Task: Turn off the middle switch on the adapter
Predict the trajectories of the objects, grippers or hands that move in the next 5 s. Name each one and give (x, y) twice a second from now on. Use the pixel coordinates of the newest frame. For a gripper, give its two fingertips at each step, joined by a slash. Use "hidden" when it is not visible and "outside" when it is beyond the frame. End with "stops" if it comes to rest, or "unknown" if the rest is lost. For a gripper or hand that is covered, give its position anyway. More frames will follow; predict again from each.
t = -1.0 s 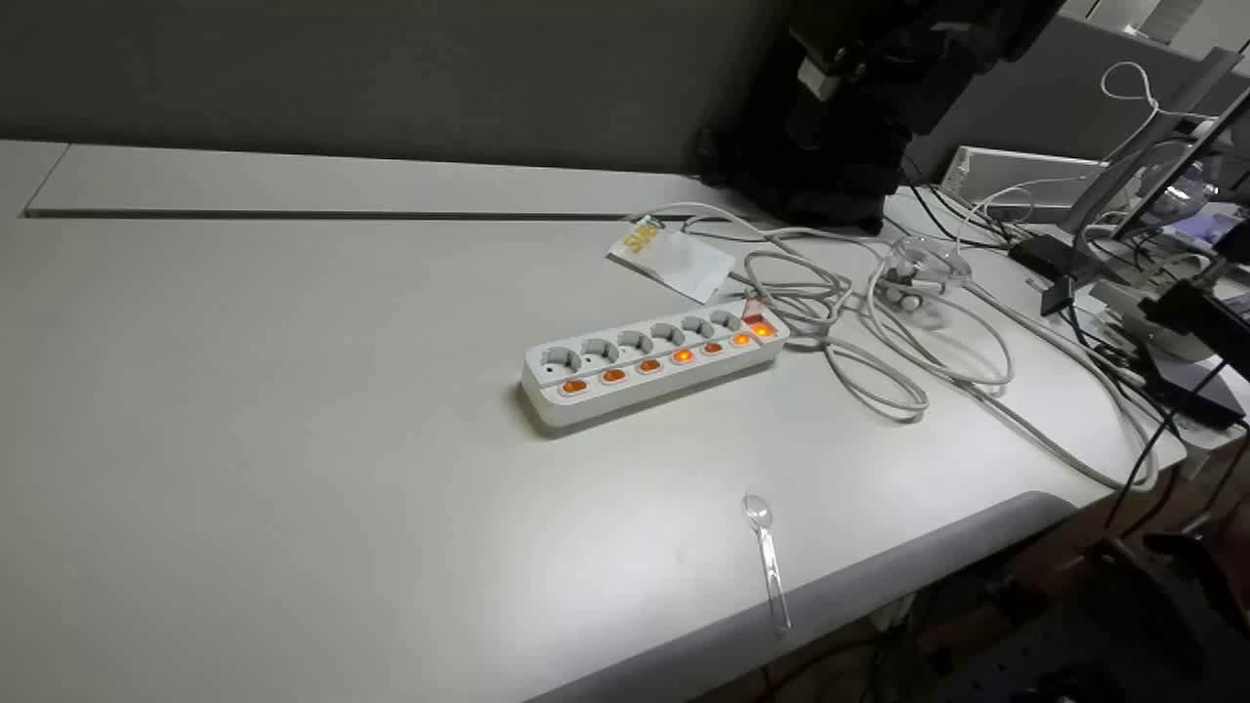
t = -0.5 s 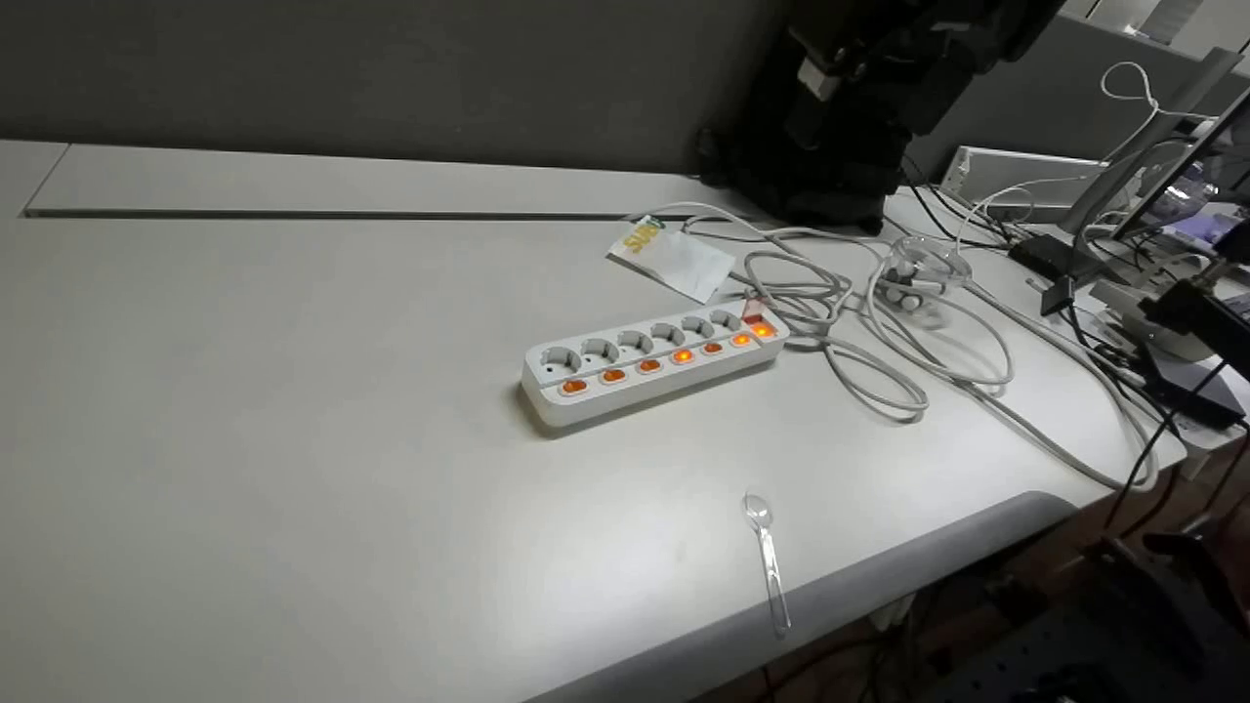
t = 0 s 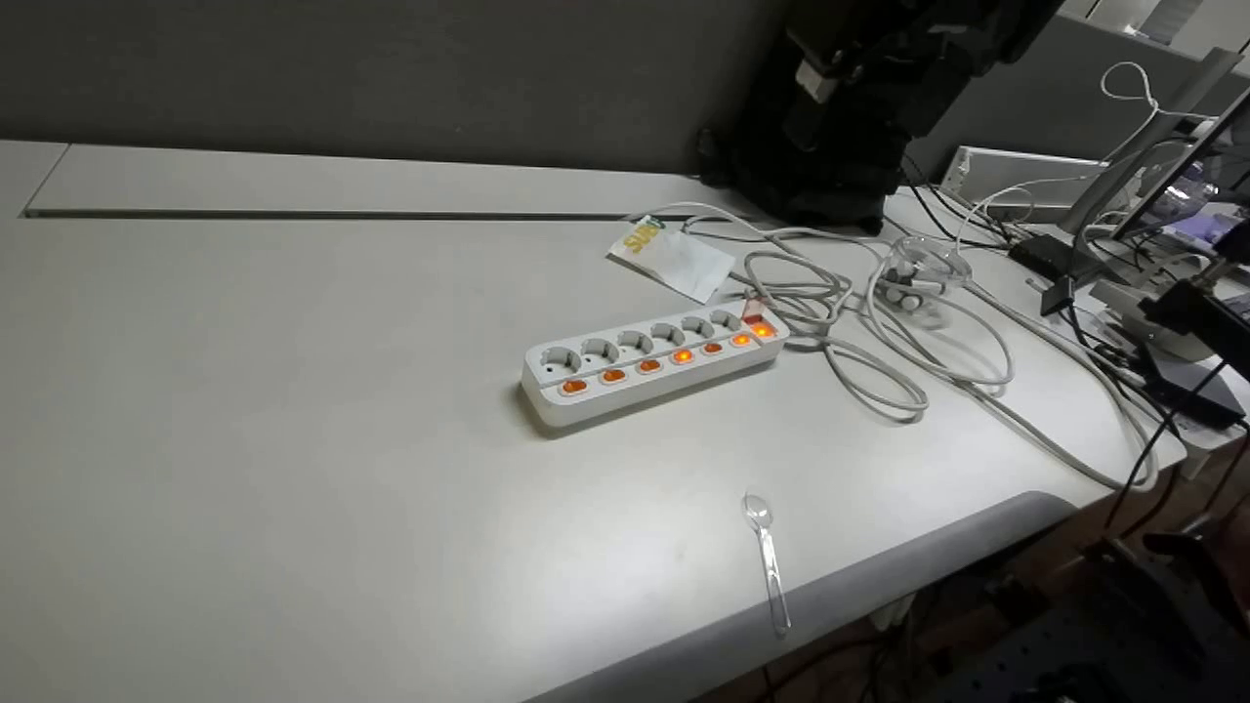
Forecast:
black robot gripper: (801, 145)/(912, 133) (745, 273)/(849, 254) (701, 361)/(748, 351) (717, 342)/(727, 344) (719, 341)/(729, 343) (737, 352)/(747, 354) (718, 358)/(728, 360) (701, 356)/(711, 358) stops

